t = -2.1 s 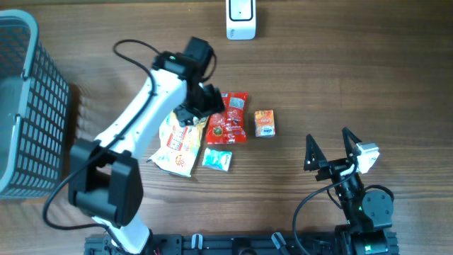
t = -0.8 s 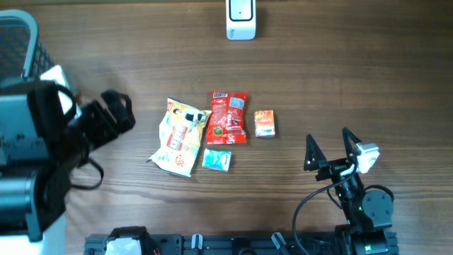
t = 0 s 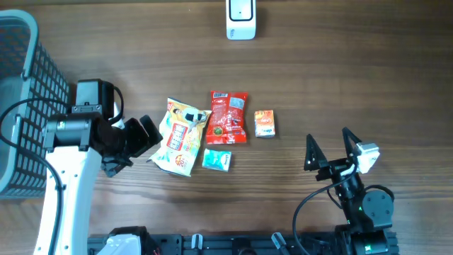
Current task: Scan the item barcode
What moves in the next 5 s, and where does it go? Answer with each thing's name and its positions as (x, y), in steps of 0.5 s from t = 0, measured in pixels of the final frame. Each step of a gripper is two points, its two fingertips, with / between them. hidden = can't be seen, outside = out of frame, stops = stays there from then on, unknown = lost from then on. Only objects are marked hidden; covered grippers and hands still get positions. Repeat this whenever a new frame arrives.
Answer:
small orange packet: (264, 123) (264, 123) (264, 123) (264, 123) (264, 123) (264, 123) (262, 123) (255, 116) (250, 107) (249, 94) (243, 89)
robot's right gripper: (309, 135)/(343, 129) (315, 142)/(305, 138) (286, 118)/(306, 124) (273, 117)/(292, 123) (265, 118)/(286, 122) (263, 126)/(273, 128) (268, 130)/(268, 131) (255, 115)/(254, 115) (258, 115)/(258, 115) (258, 92)/(258, 92) (246, 100)/(246, 100)

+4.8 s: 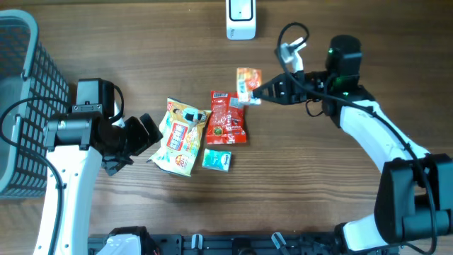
small orange packet: (248, 86) (240, 90) (242, 88) (243, 87) (248, 83) (262, 50) hidden hidden hidden (413, 47) (448, 99)
robot's right gripper: (253, 94)/(253, 94) (246, 97)/(246, 97) (249, 95)/(249, 95) (249, 95)/(249, 95) (248, 92)/(248, 92) (279, 67)/(280, 67) (270, 9)/(271, 9) (253, 1)/(254, 1) outside (431, 75)/(432, 75) (426, 77)/outside

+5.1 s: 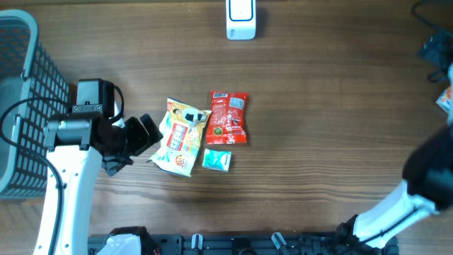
small teal packet: (217, 159) (217, 159) (217, 159) (217, 159) (216, 159) (216, 159) (241, 163) (258, 157) stops
robot's right gripper: (429, 43)/outside (251, 88)/(275, 90) (211, 148)/(226, 136) (214, 163)/(225, 153) (231, 159)/(237, 155) (209, 145)/(214, 143) (230, 161)/(231, 161) (257, 139)/(274, 134) (239, 158)/(246, 155) (252, 157)/(260, 154) (250, 158)/(259, 154)

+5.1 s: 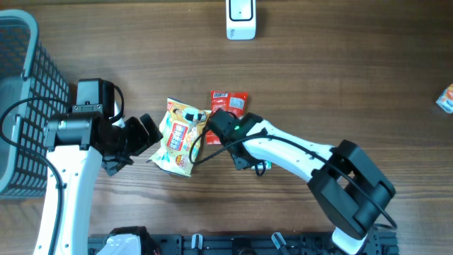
small teal packet: (260, 156) (263, 156) (258, 140) (256, 146) (255, 149) (255, 149) (255, 149) (255, 149) (261, 130) (256, 99) (242, 90)
robot's right gripper: (251, 158)/(260, 155) (260, 158)/(261, 158) (255, 138)/(256, 138) (259, 153)/(259, 153) (287, 142)/(297, 146) (260, 140)/(275, 140) (256, 151)/(266, 152) (259, 150)/(260, 150) (267, 130)/(267, 130) (262, 99)/(262, 99) (253, 84)/(253, 84)

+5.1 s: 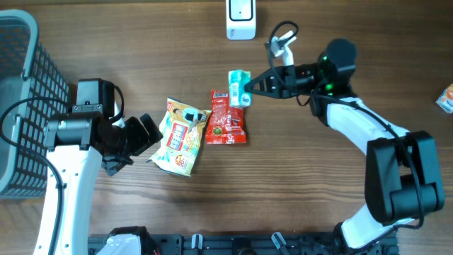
small teal packet: (239, 89) (246, 83) (248, 80) hidden hidden (248, 11) (255, 9) (244, 7) (313, 13) (355, 40) (397, 68)
robot's right gripper: (246, 89)/(245, 89) (252, 84)/(252, 84) (255, 81)/(254, 81) (278, 51)/(278, 51) outside (245, 9)/(246, 8) (255, 14)/(256, 13) (246, 15)/(247, 15) (323, 19)/(324, 19) (423, 84)/(424, 84) (432, 87)/outside

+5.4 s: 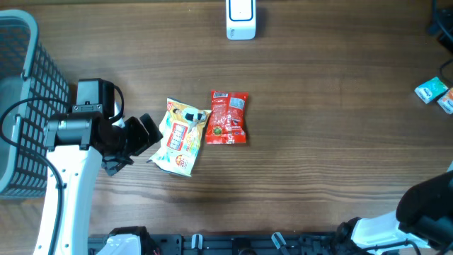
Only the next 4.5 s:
red snack bag: (227, 118) (227, 118) (227, 118) (227, 118) (227, 118) (227, 115) (236, 119) (261, 128) (267, 133) (250, 137)
robot's right gripper: (431, 12)/outside (289, 71)/(310, 81) (245, 107)/(272, 110) (235, 111)/(260, 117) (226, 126)/(250, 134) (228, 130)/(236, 133) (241, 138)/(241, 139) (267, 110)/(268, 110) (275, 112)/(275, 112) (238, 128)/(238, 128)

